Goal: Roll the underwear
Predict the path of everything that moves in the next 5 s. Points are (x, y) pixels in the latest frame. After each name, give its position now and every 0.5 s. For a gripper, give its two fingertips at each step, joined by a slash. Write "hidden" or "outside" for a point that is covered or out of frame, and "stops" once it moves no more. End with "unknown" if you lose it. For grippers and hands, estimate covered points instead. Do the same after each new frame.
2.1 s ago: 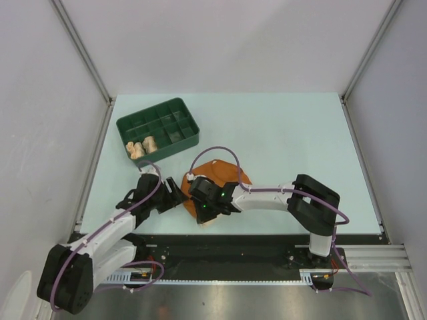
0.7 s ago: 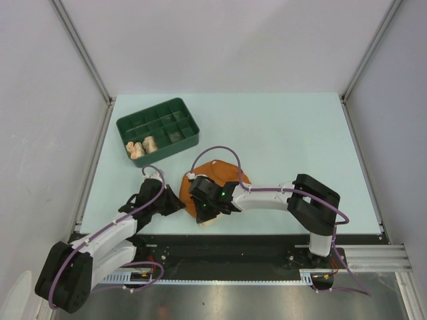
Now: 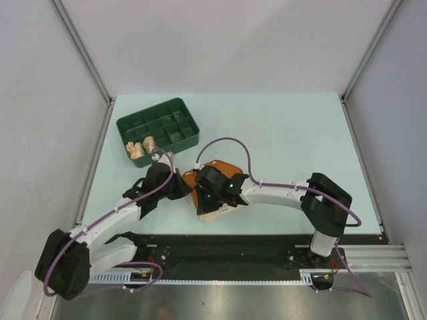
orange underwear with cream waistband: (220, 189) (224, 189) (225, 187) (227, 186) (229, 186) (230, 185) (231, 185) (230, 185) (229, 185) (224, 185) (220, 185)
robot's left gripper: (191, 189)/(191, 189) (209, 182)/(209, 182) (220, 175)/(220, 175) (232, 173)/(232, 173) (238, 173)/(238, 173) (240, 172)/(240, 172) (240, 174)/(240, 174) (240, 173)/(240, 173) (234, 171)/(246, 174) (203, 187)/(218, 186) (200, 205)/(216, 202)
robot's right gripper: (199, 213)/(199, 213) (213, 208)/(213, 208) (226, 201)/(226, 201) (237, 197)/(237, 197) (247, 195)/(247, 195) (253, 192)/(253, 192) (252, 192)/(254, 192) (252, 195)/(259, 195) (254, 196)/(254, 196) (237, 204)/(237, 204) (233, 205)/(233, 205)

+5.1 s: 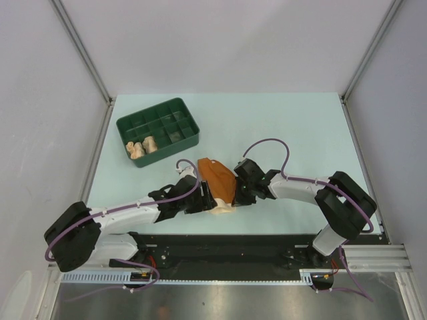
robot's left gripper: (202, 206)/(216, 203) (204, 208)/(213, 205) (205, 207)/(208, 206) (208, 204)/(208, 204) (208, 204)/(208, 204) (207, 204)/(207, 204) (205, 206)/(205, 206) stops
robot's right gripper: (233, 205)/(233, 205) (233, 205)/(233, 205) (233, 205)/(233, 205) (231, 203)/(239, 204) (229, 180)/(239, 182) (232, 181)/(232, 181) (236, 179)/(236, 179) (219, 161)/(228, 159) (207, 161)/(213, 159) (211, 157)/(211, 157) (208, 146)/(222, 146)

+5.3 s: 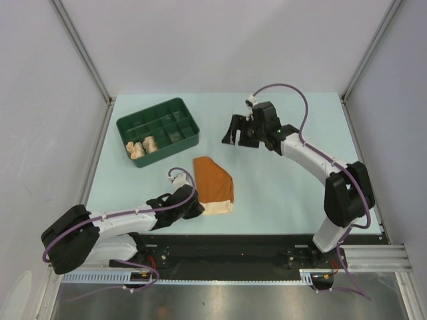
orange underwear with cream waistband: (214, 187) (213, 187) (213, 187) (218, 185) (225, 182) (228, 183) (226, 183) (225, 183) (223, 184) (221, 184) (219, 183)
robot's left gripper: (202, 208)/(202, 208) (202, 208)/(202, 208) (202, 209)/(202, 209) (202, 209)/(202, 209) (217, 198)/(217, 198) (219, 203)/(219, 203) (217, 204)/(217, 204) (215, 204)/(215, 204) (212, 204)/(212, 204) stops
robot's right gripper: (223, 142)/(238, 144) (228, 196)/(242, 200) (227, 203)/(235, 205) (229, 206)/(231, 207) (246, 198)/(246, 198) (249, 201)/(249, 201) (243, 196)/(243, 196) (243, 198)/(243, 198) (243, 202)/(243, 202) (237, 199)/(237, 199) (232, 197)/(232, 197)

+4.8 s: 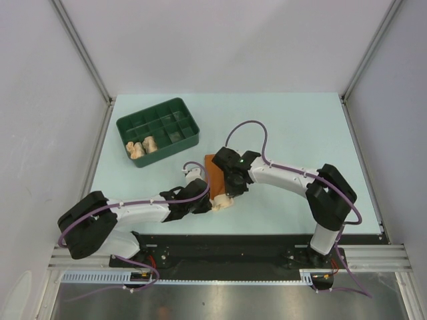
robot's left gripper: (210, 204)/(210, 204) (207, 204)/(207, 204) (206, 195)/(215, 194) (220, 202)/(223, 201) (222, 204)/(222, 204) (221, 205)/(221, 205) (205, 199)/(213, 198) (201, 207)/(206, 206) (207, 204)/(207, 204) (206, 204)/(206, 204) (202, 206)/(202, 206)
robot's right gripper: (232, 196)/(232, 196) (236, 199)/(236, 199) (234, 200)/(234, 200) (234, 200)/(234, 200) (229, 197)/(229, 197) (222, 200)/(222, 200) (223, 201)/(223, 201) (223, 201)/(223, 201) (221, 202)/(221, 202) (213, 199)/(213, 199) (207, 203)/(207, 203)

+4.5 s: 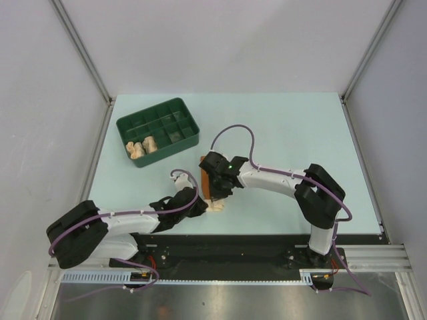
robot's left gripper: (206, 204)/(206, 204) (203, 205)/(203, 205) (193, 208)/(197, 207) (190, 209)/(194, 207) (191, 206)/(195, 205) (195, 201)/(201, 200) (209, 189)/(220, 189) (204, 196)/(217, 197) (188, 206)/(202, 203) (193, 205)/(201, 203) (197, 205)/(200, 204)
robot's right gripper: (214, 199)/(214, 199) (207, 203)/(207, 203) (203, 205)/(206, 204) (197, 204)/(207, 203) (193, 195)/(204, 195) (200, 183)/(211, 183) (218, 165)/(230, 167) (240, 177)/(251, 180) (224, 198)/(234, 200) (224, 202)/(231, 203) (227, 204)/(227, 204)

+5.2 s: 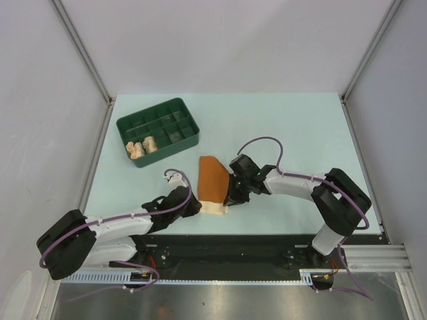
robot's right gripper: (225, 204)/(226, 204) (214, 200)/(215, 200) (205, 201)/(205, 201) (201, 202)/(205, 202) (193, 201)/(204, 202) (191, 201)/(203, 201) (192, 199)/(203, 201) (194, 196)/(205, 198) (214, 175)/(225, 177) (215, 180)/(227, 182) (211, 180)/(222, 182)

